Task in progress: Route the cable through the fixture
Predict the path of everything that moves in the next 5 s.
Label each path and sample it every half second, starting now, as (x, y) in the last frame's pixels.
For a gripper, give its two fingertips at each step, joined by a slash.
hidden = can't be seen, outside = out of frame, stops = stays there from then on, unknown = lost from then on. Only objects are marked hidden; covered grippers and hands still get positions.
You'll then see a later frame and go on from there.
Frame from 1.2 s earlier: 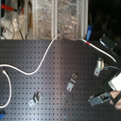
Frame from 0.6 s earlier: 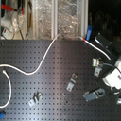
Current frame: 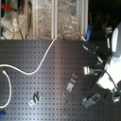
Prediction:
robot gripper: (106, 70)/(109, 68) (101, 70)/(104, 68) (97, 70)/(100, 68) (92, 67)/(95, 66) (91, 68)/(94, 67) (91, 69)/(94, 68) (90, 69)/(93, 68) (88, 70)/(91, 69) (86, 71)/(89, 70) (86, 71)/(89, 70) (87, 69)/(90, 68)

